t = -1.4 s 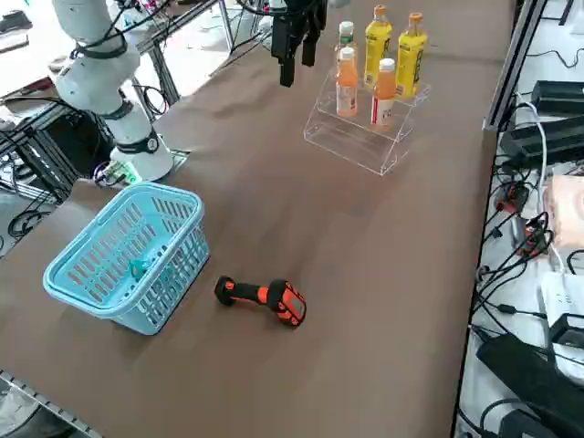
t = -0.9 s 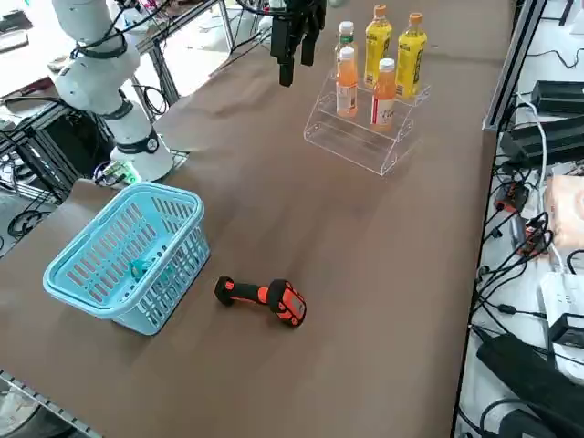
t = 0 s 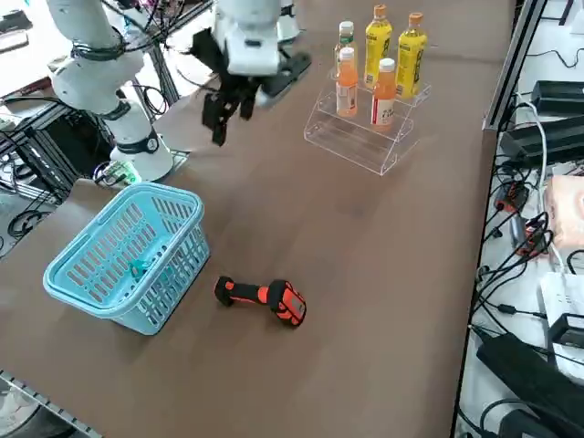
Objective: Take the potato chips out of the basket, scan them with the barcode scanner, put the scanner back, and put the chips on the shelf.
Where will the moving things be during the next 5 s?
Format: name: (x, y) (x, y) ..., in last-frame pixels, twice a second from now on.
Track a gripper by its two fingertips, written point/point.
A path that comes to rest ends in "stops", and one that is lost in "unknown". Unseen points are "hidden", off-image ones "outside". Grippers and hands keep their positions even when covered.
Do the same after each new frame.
gripper: (218, 142)/(246, 117) (184, 167)/(211, 143) (147, 205)/(173, 178) (139, 231)/(164, 204) (136, 253)/(159, 225) (140, 266)/(161, 238) (135, 277)/(156, 249) (136, 280)/(157, 252) (138, 282)/(158, 254) stops

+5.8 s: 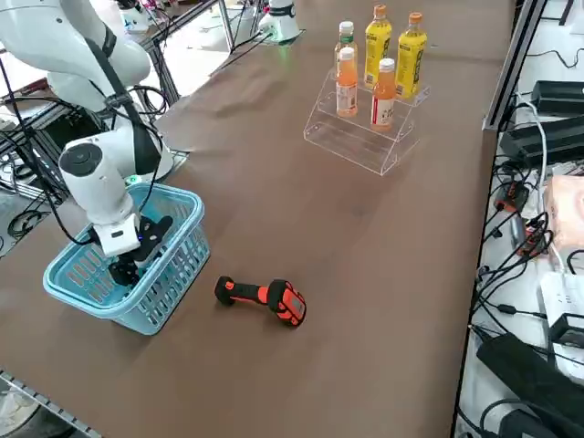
gripper: (138, 287)/(158, 259) (136, 288)/(157, 260) (135, 288)/(155, 261) (136, 288)/(155, 262) (138, 287)/(153, 265) (139, 286)/(153, 266) (141, 286)/(153, 268) (143, 285)/(153, 271) (144, 285)/(153, 272) (142, 284)/(151, 270) (140, 275)/(149, 261)

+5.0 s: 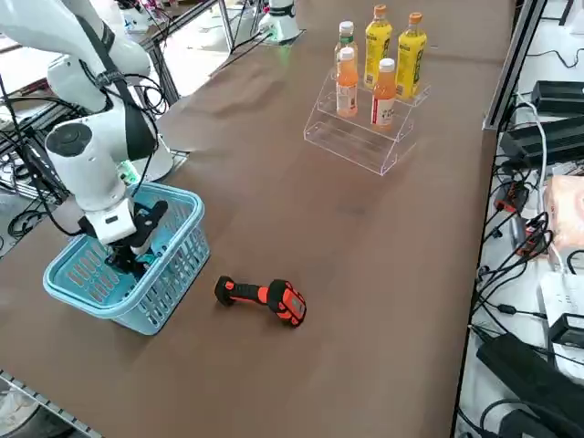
teal potato chip pack: (151, 262) (150, 246) (157, 226) (188, 194) (221, 187) (254, 187) (287, 188) (296, 192) (296, 197) (293, 200) (291, 202)
gripper: (140, 275)/(149, 261) (134, 262)/(143, 248) (132, 239)/(142, 225) (171, 201)/(180, 188) (211, 176)/(219, 163) (260, 177)/(267, 165) (283, 194)/(289, 183) (293, 196)/(299, 186) (290, 202)/(296, 191) (283, 205)/(290, 195) (278, 208)/(286, 197)

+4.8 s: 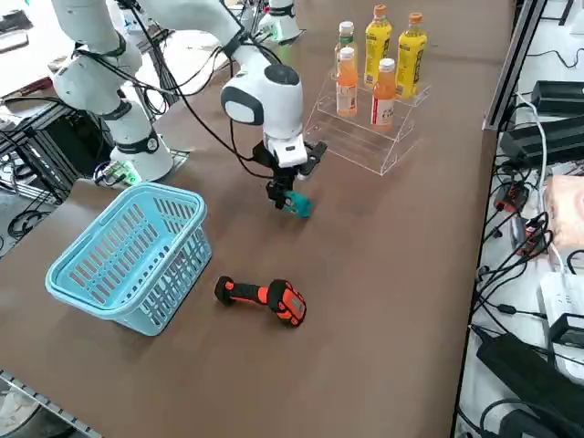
gripper: (280, 206)/(288, 195) (277, 210)/(285, 198) (274, 212)/(287, 194) (275, 212)/(290, 192) (288, 202)/(301, 181) (257, 233)/(271, 206) (216, 280)/(233, 248) (233, 298)/(245, 265) (232, 314)/(244, 280) (234, 319)/(246, 285) (236, 316)/(245, 291)

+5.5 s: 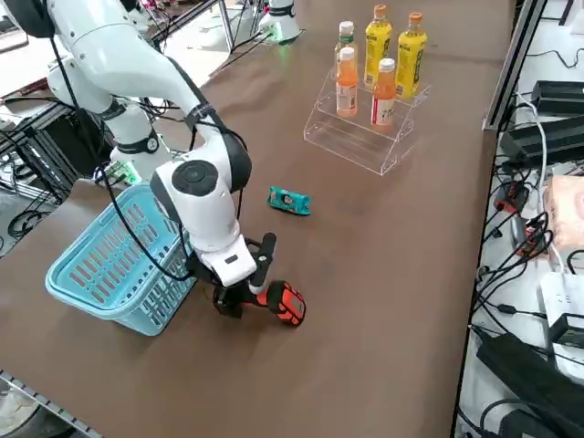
black and orange barcode scanner: (265, 299) (266, 299) (267, 298) (277, 281) (287, 247) (289, 212) (284, 192) (280, 172) (275, 160) (271, 155) (267, 153)
gripper: (238, 314)/(244, 295) (239, 312)/(244, 297) (243, 311)/(247, 296) (251, 301)/(255, 287) (261, 261)/(265, 247) (272, 208)/(278, 197) (278, 174)/(286, 165) (266, 167)/(274, 160) (251, 160)/(260, 153) (249, 153)/(259, 147) (247, 153)/(256, 148)

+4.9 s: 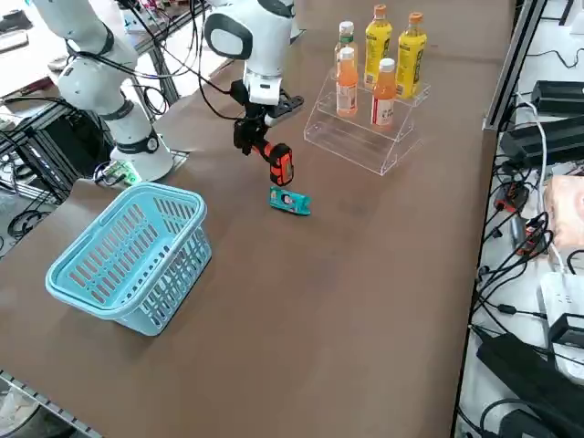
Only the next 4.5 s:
black and orange barcode scanner: (267, 152) (267, 153) (268, 158) (272, 178) (276, 198) (275, 230) (272, 266) (269, 294) (269, 297) (269, 300)
gripper: (247, 153)/(256, 148) (247, 154)/(257, 149) (249, 154)/(258, 149) (256, 155)/(265, 149) (253, 197)/(261, 187) (245, 253)/(251, 240) (244, 290)/(250, 276) (242, 300)/(249, 285) (243, 305)/(249, 290) (243, 307)/(249, 292)

